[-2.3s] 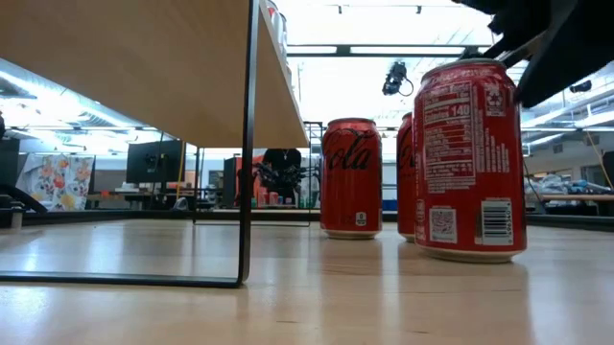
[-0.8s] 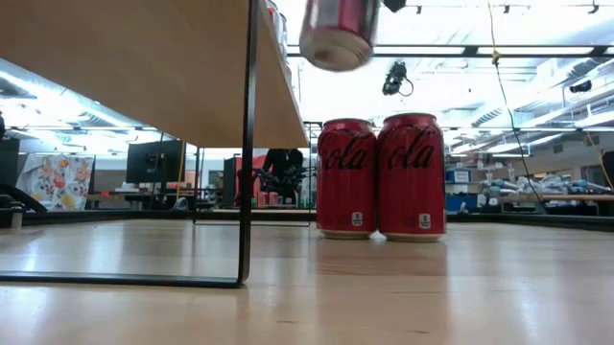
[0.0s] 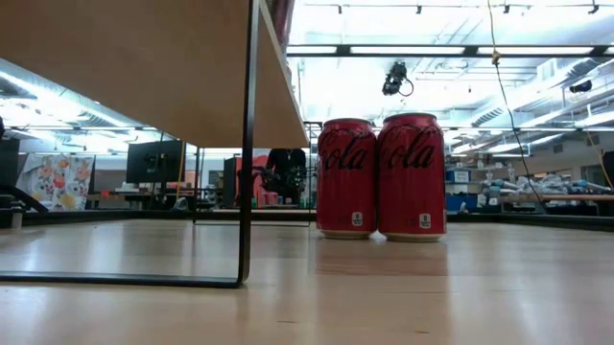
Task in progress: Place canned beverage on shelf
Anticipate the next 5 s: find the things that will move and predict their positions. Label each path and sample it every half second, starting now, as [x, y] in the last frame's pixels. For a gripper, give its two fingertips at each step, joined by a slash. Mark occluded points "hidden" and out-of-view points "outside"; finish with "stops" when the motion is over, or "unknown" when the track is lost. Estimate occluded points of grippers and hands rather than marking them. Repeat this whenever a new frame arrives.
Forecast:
red Coca-Cola can: [261, 4] [255, 13] [250, 21] [246, 27] stops
red Coca-Cola can: [412, 177] [412, 177] [412, 177] [412, 177] [412, 177] [412, 177] [412, 177] [412, 177] [413, 177] [444, 171] [465, 167]
black robot gripper: outside outside outside outside outside [368, 41]/[376, 34] [398, 83]/[404, 73] [392, 107]/[391, 88] [395, 125]/[395, 119] [451, 115]/[411, 134] [480, 91]/[412, 121]

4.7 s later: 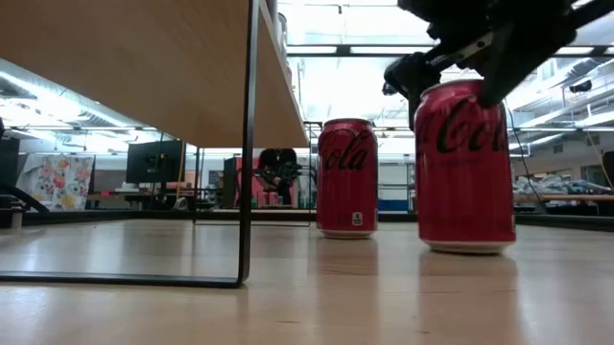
black robot gripper: [485, 103]/[416, 131] [477, 82]/[408, 115] [470, 61]/[400, 98] [463, 39]/[392, 81] [466, 41]/[393, 84] [469, 43]/[394, 87] [452, 35]/[389, 77] [420, 29]/[395, 79] [425, 42]/[433, 89] [460, 67]/[459, 84] [504, 80]/[483, 101]

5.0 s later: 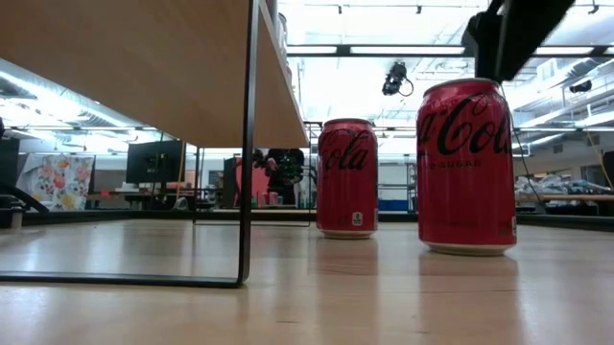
red Coca-Cola can: [466, 168] [451, 169] [448, 170] [434, 171] [413, 172] [412, 171] [412, 171] [409, 171] [406, 172] [404, 172] [399, 172]
black robot gripper: [504, 80]/[483, 101] [495, 118]/[466, 121] [490, 106]/[453, 115] [478, 117]/[446, 124] [452, 137]/[426, 136] [451, 118]/[433, 119] [465, 130]/[463, 124] [464, 160]/[469, 146] [457, 171]/[465, 159] [447, 142]/[460, 140] [399, 116]/[416, 143]

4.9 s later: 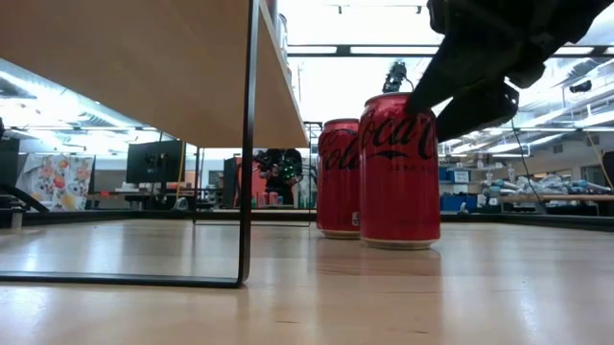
red Coca-Cola can: [399, 172] [398, 172] [426, 154] [423, 158] [407, 170] [407, 170] [407, 170] [402, 169] [385, 158] [370, 122] hidden
black robot gripper: [408, 110]/[422, 140] [366, 138]/[393, 157] [431, 108]/[428, 129] [429, 107]/[423, 127] [474, 117]/[446, 128] [451, 139]/[460, 107] [443, 191]/[456, 172] [411, 181]/[428, 192] [356, 128]/[391, 149] [341, 91]/[387, 117] outside

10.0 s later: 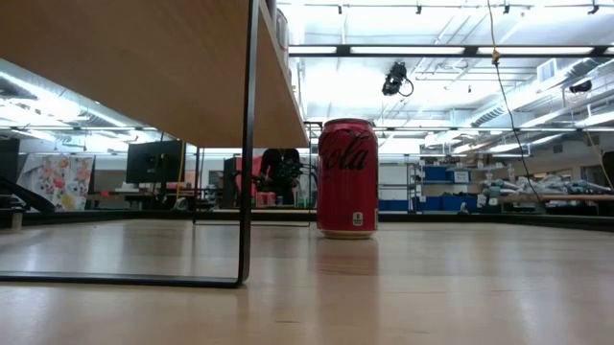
red Coca-Cola can: [347, 178] [347, 178] [347, 178] [347, 178] [337, 180] [335, 180] [335, 180] [335, 180] [343, 176] [398, 167] [415, 165]
black robot gripper: outside outside outside [366, 132]/[378, 135] [368, 158]/[370, 157] [370, 126]/[373, 131] [343, 93]/[352, 115] [320, 120]/[338, 136] [328, 129]/[324, 145] [403, 118]/[344, 142] [420, 55]/[360, 95]

